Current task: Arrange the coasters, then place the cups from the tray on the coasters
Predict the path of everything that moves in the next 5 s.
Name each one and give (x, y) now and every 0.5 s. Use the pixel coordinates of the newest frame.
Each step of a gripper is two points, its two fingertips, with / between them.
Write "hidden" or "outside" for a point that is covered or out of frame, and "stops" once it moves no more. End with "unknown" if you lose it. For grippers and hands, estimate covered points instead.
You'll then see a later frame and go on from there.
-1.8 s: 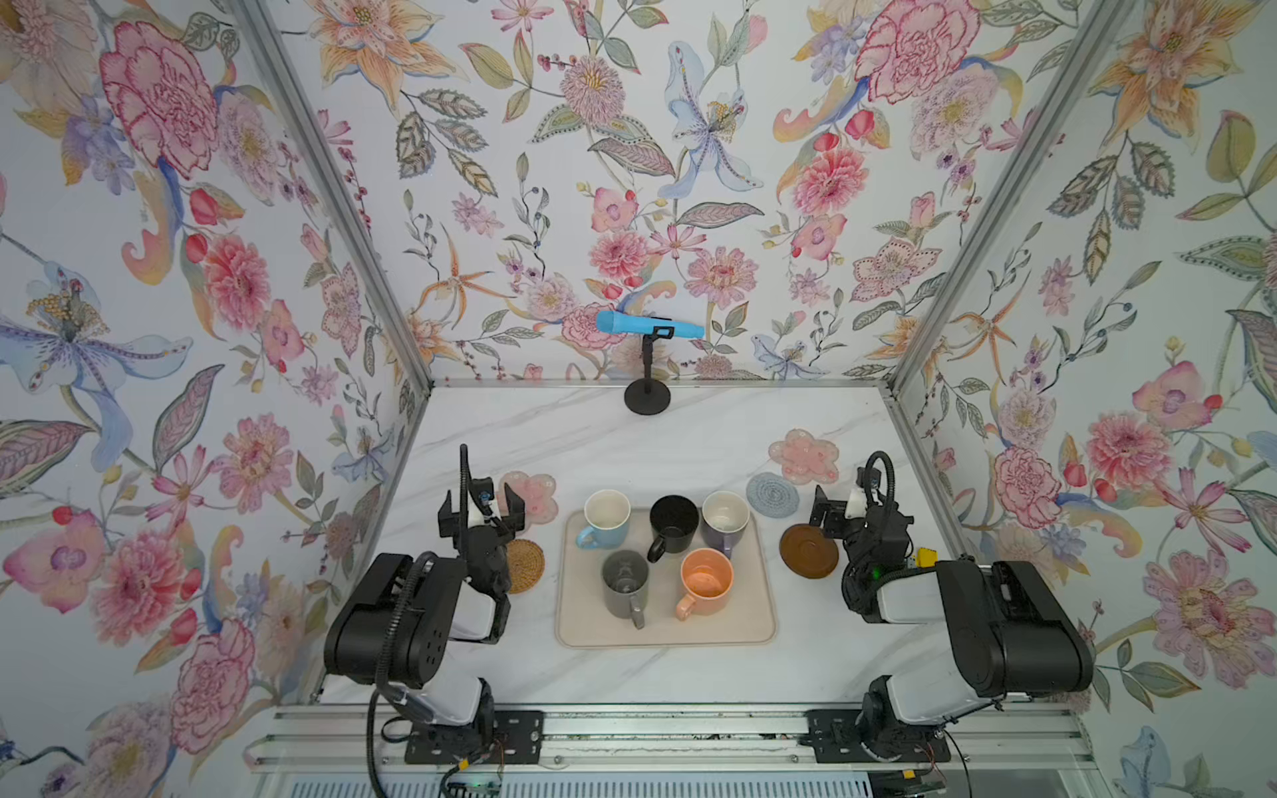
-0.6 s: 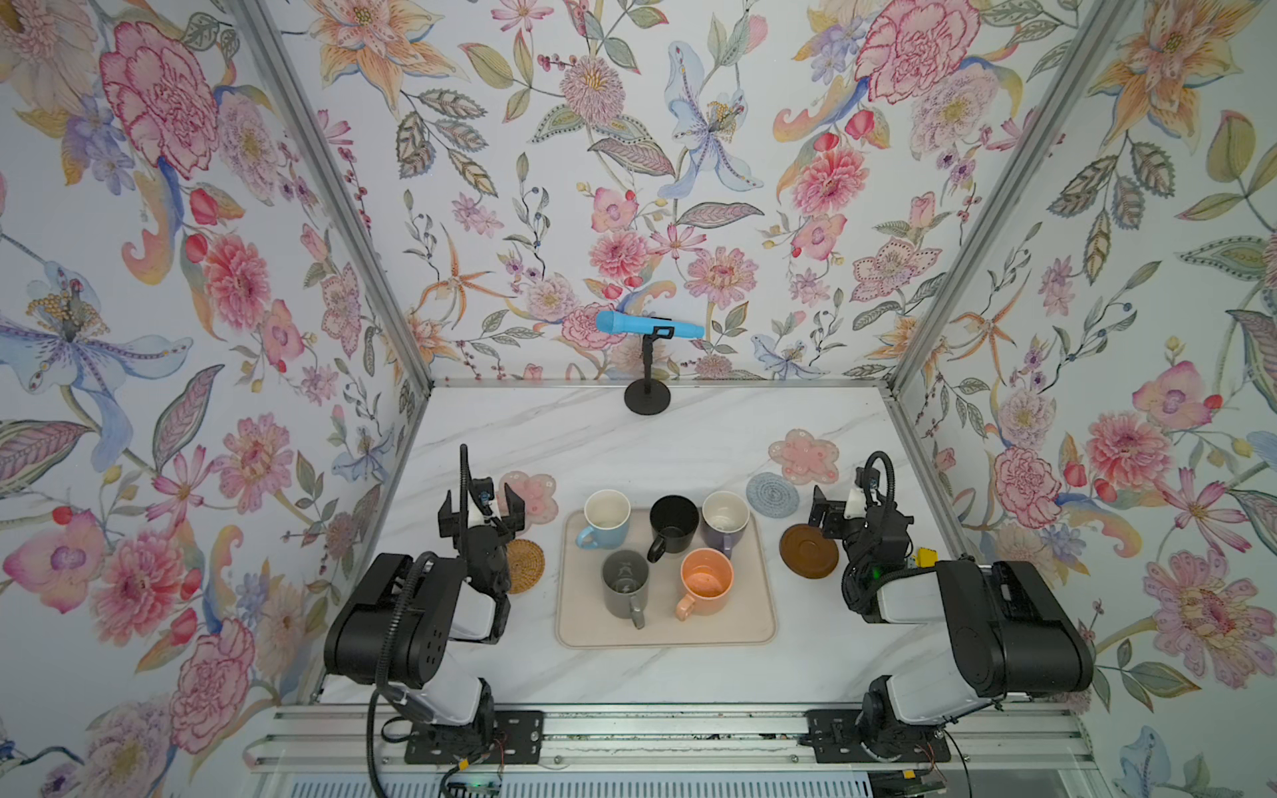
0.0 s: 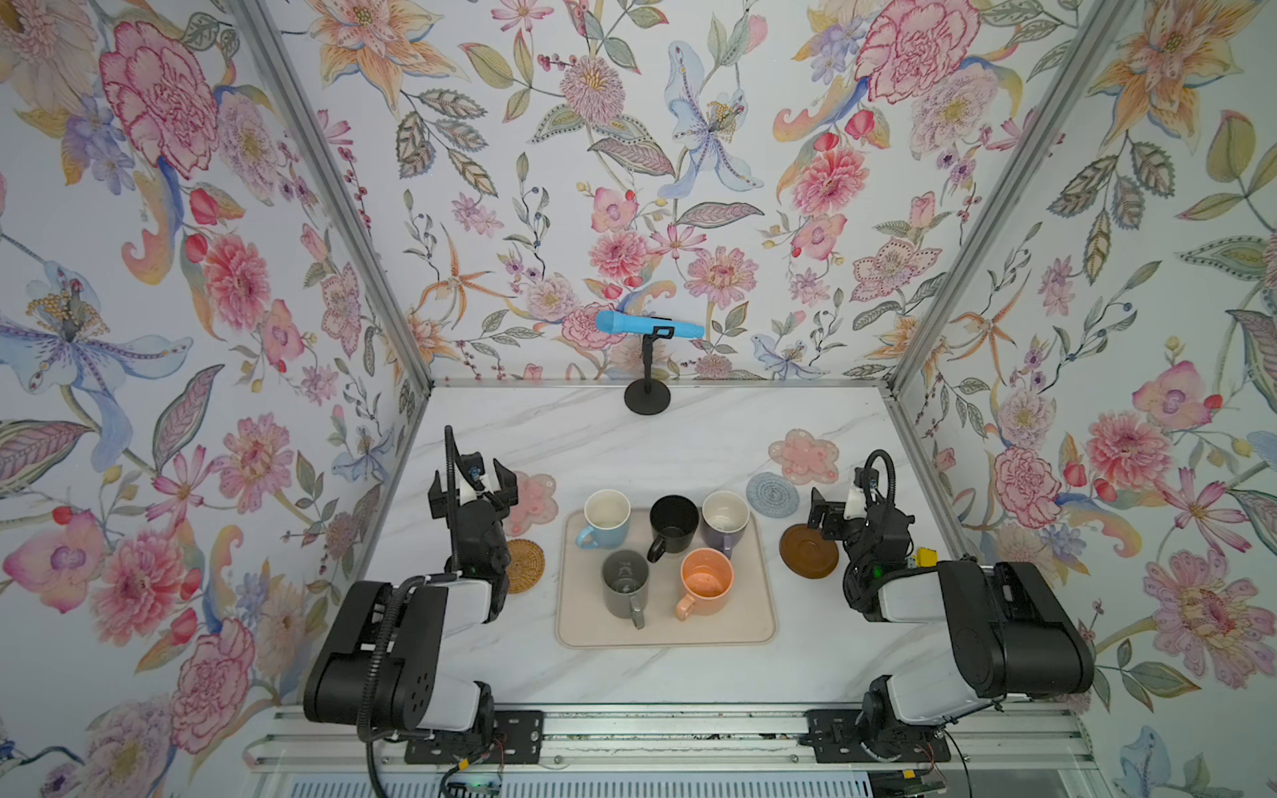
pink flower-shaped coaster: (525, 501) (525, 501) (525, 501) (525, 501) (525, 501) (525, 501) (525, 501) (525, 501) (525, 498) (524, 488) (522, 472)
left gripper: (437, 471)/(497, 461) (427, 451)/(489, 439) (419, 446)/(486, 432) (427, 468)/(497, 452) (473, 503)/(524, 493) (506, 519)/(541, 514) (514, 522)/(542, 518) (520, 520)/(539, 517) (526, 514)/(538, 512) (527, 503)/(537, 501) (527, 486)/(537, 484)
right gripper: (814, 489)/(872, 493) (830, 464)/(890, 469) (846, 443)/(911, 449) (848, 447)/(915, 453) (843, 456)/(909, 462) (839, 458)/(904, 464) (836, 458)/(899, 464) stops

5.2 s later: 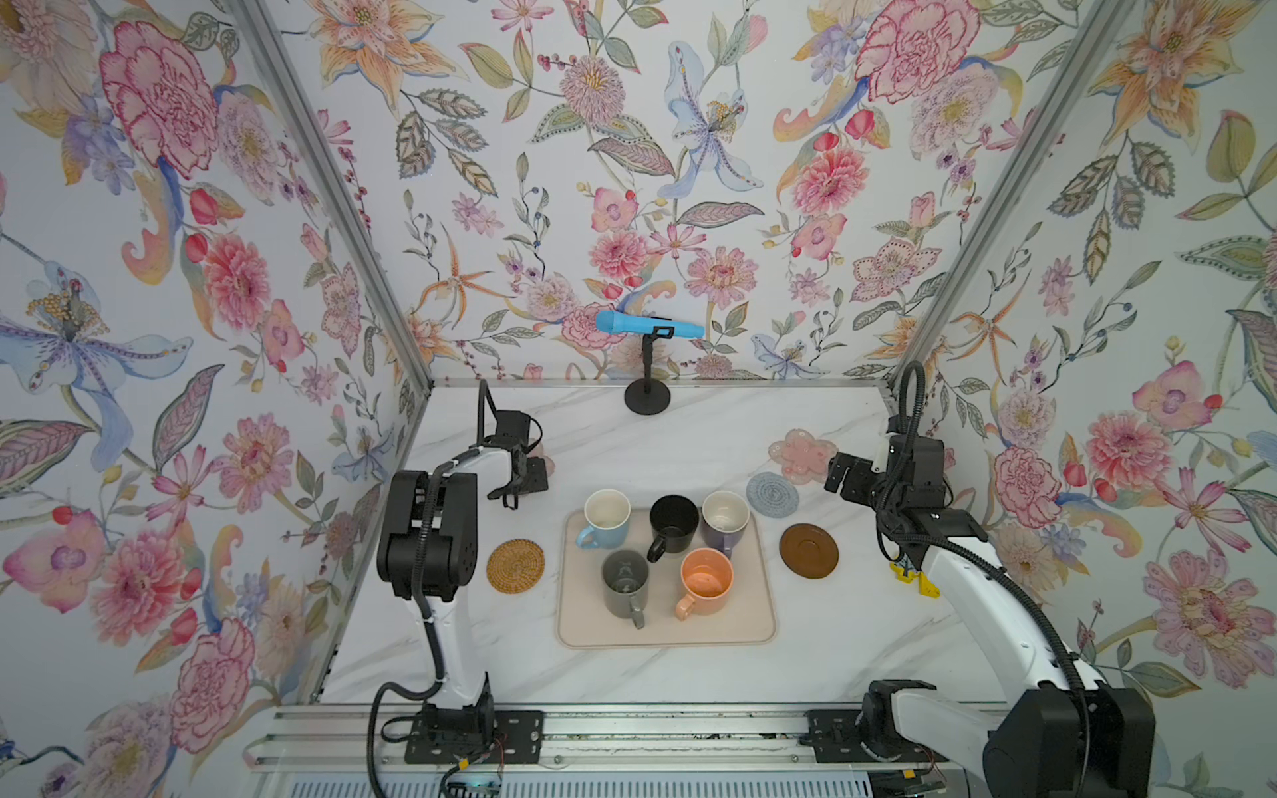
round tan woven coaster: (515, 567) (515, 567) (515, 567) (515, 567) (515, 567) (515, 567) (515, 566) (515, 565) (527, 533) (545, 501) (563, 485)
left gripper: (527, 479)/(537, 477) (525, 468)/(535, 466) (524, 467)/(535, 465) (520, 468)/(534, 466) (513, 472)/(533, 468) (510, 517)/(534, 513) (520, 558)/(542, 554) (523, 563)/(539, 559) (533, 531)/(547, 527) (549, 497)/(563, 493) (564, 481)/(578, 477)
right gripper: (832, 461)/(892, 467) (832, 459)/(892, 465) (830, 461)/(892, 467) (824, 460)/(880, 466) (809, 458)/(852, 465) (797, 458)/(835, 466) (800, 457)/(837, 465) (808, 459)/(846, 467) (810, 467)/(848, 475) stops

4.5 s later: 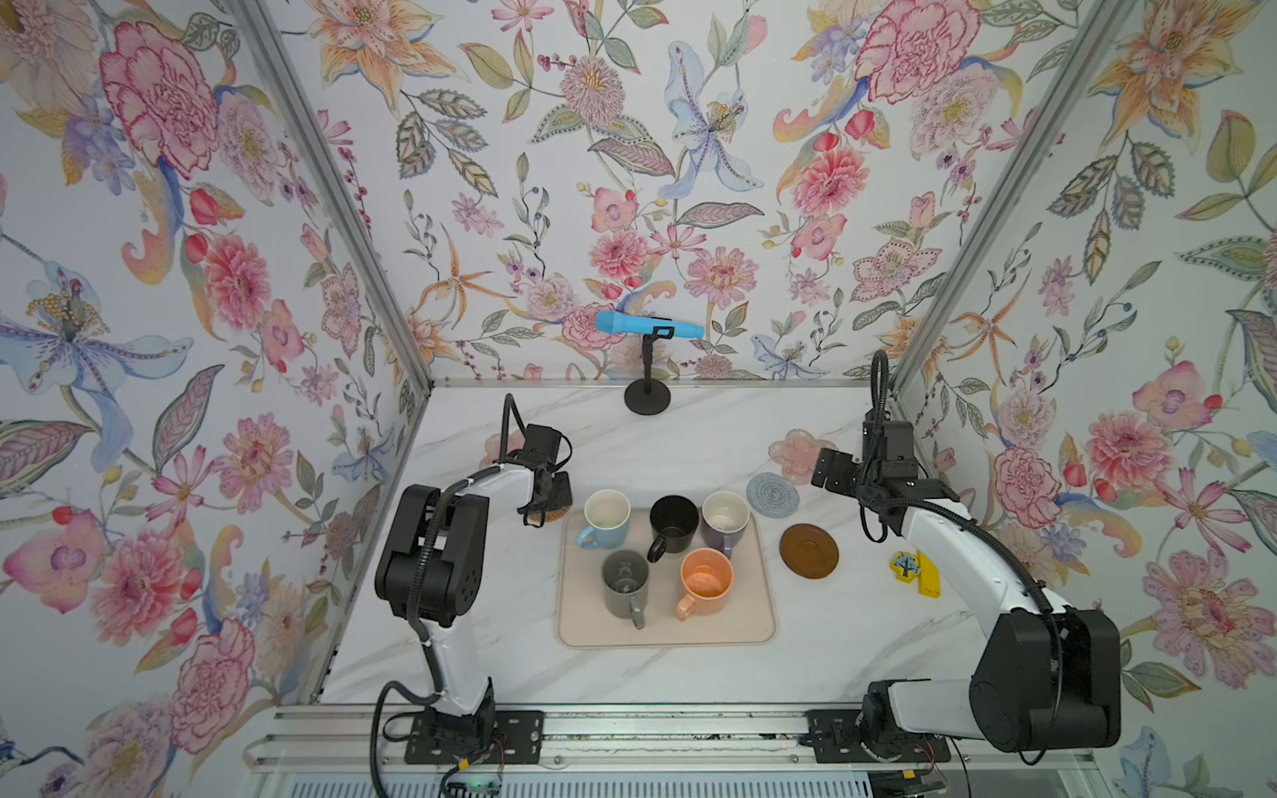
round tan woven coaster: (545, 501) (563, 485) (582, 469) (592, 458) stops
round blue-grey coaster: (772, 495) (772, 495) (772, 495) (772, 495) (772, 495) (772, 495) (772, 495) (772, 495) (771, 494) (768, 493) (748, 479)
left gripper: (549, 497)/(563, 493) (564, 481)/(578, 477) (579, 466)/(593, 462) (588, 449)/(602, 445) (586, 430)/(601, 425) (577, 432)/(593, 426) (561, 452)/(577, 446) stops
right gripper: (814, 469)/(852, 477) (813, 471)/(851, 479) (813, 473)/(850, 481) (810, 477)/(847, 485) (807, 482)/(840, 490) (803, 486)/(834, 494) (796, 489)/(820, 496) (785, 491)/(799, 497) (780, 489)/(792, 495) (776, 491)/(786, 497) (758, 475)/(768, 481)

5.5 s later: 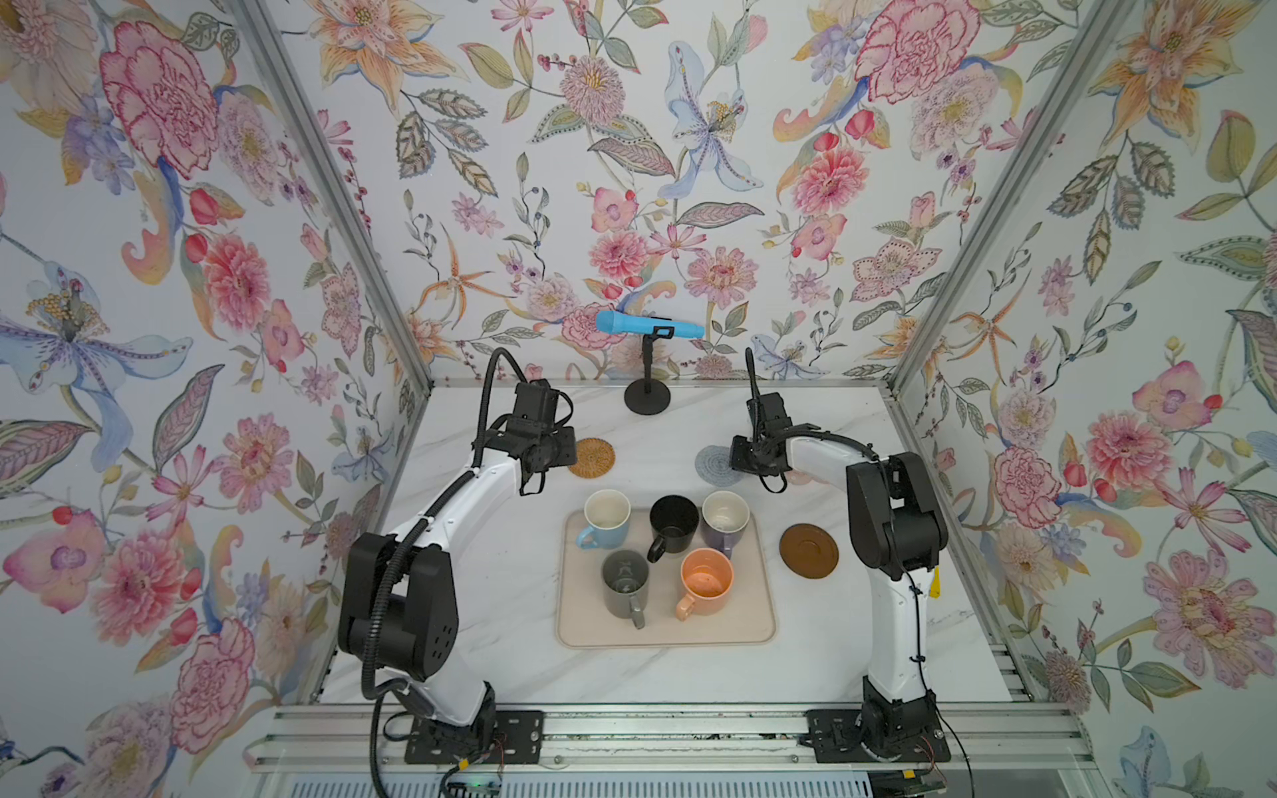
round blue-grey coaster: (720, 465) (694, 468) (687, 470) (682, 471) (682, 471) (682, 471) (682, 471) (662, 459) stops
right gripper: (732, 459)/(740, 465) (701, 453)/(709, 459) (679, 447)/(689, 454) (663, 443)/(672, 451) (668, 439)/(678, 447) (694, 445)/(704, 453) (688, 467)/(698, 473) (670, 455)/(678, 461) (666, 456)/(676, 462) (675, 450)/(685, 457) (678, 448)/(688, 455)

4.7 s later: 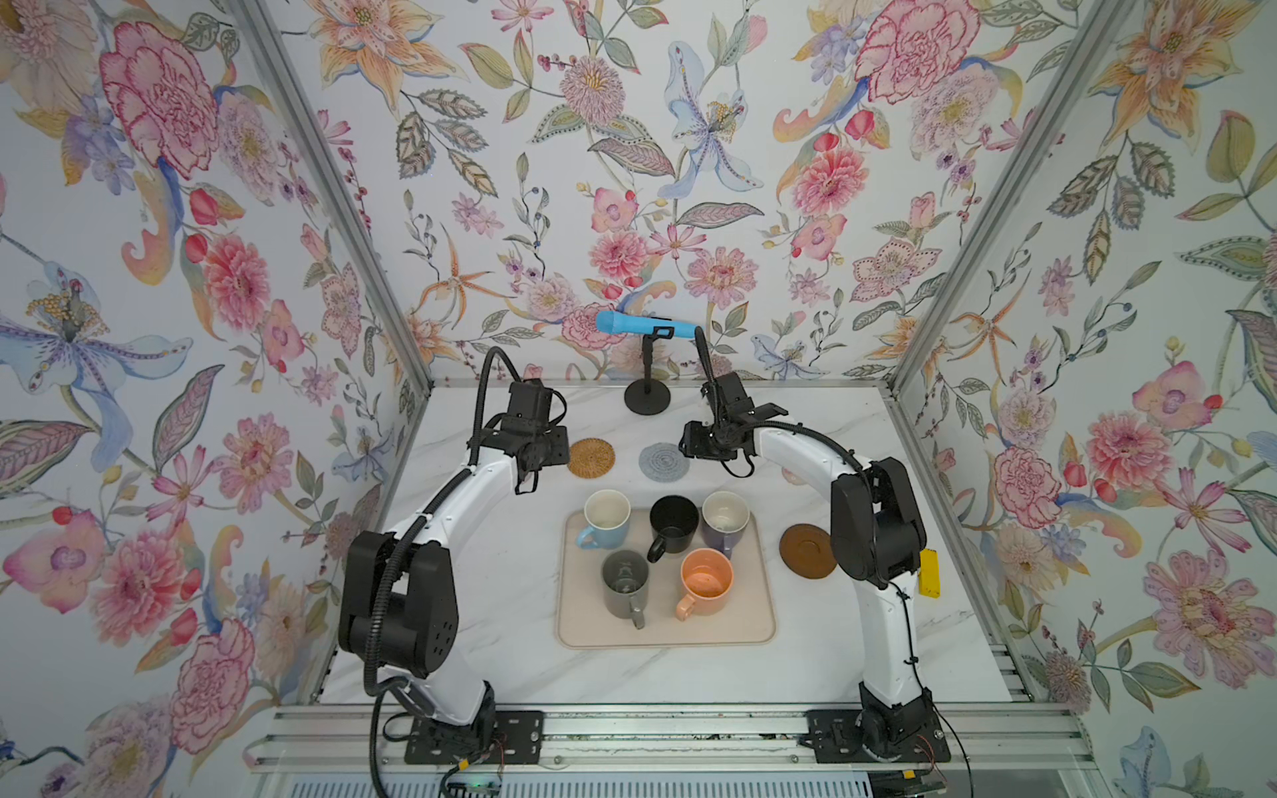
pink flower-shaped coaster: (804, 457) (804, 457) (804, 457) (804, 457) (804, 457) (804, 457) (804, 457) (797, 455) (786, 453) (769, 451) (752, 450)
right gripper: (680, 445)/(690, 453) (677, 449)/(686, 457) (673, 454)/(681, 461) (700, 448)/(709, 455) (754, 437)/(764, 445) (778, 443)/(788, 450) (802, 449)/(812, 455) (802, 449)/(812, 455) (786, 447)/(796, 453) (767, 447)/(777, 453) (748, 447)/(758, 453)

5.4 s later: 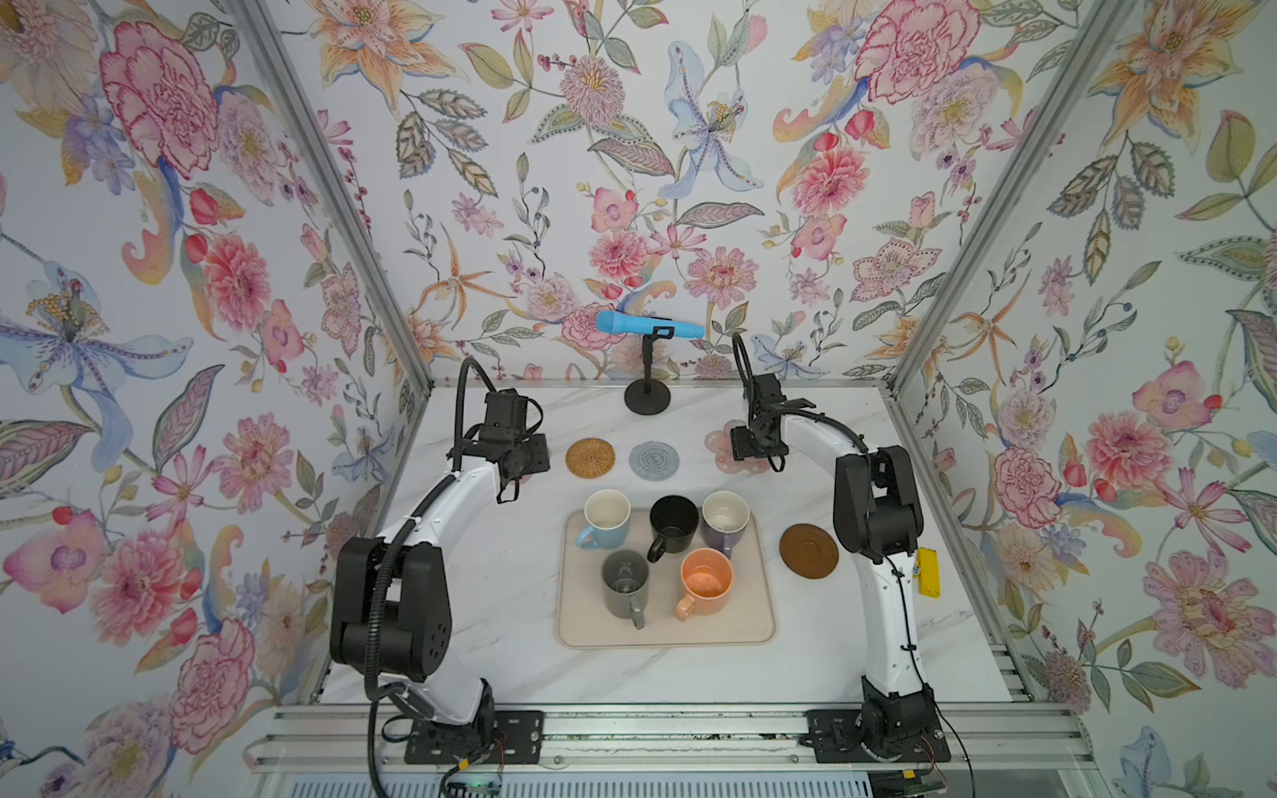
right gripper: (732, 447)/(742, 453) (736, 434)/(746, 440) (739, 422)/(751, 428) (737, 419)/(749, 425) (728, 422)/(739, 428) (724, 423)/(734, 429) (723, 425)/(733, 431) (721, 427)/(731, 433) (720, 429)/(730, 435) (720, 429)/(730, 435) (736, 416)/(748, 424)

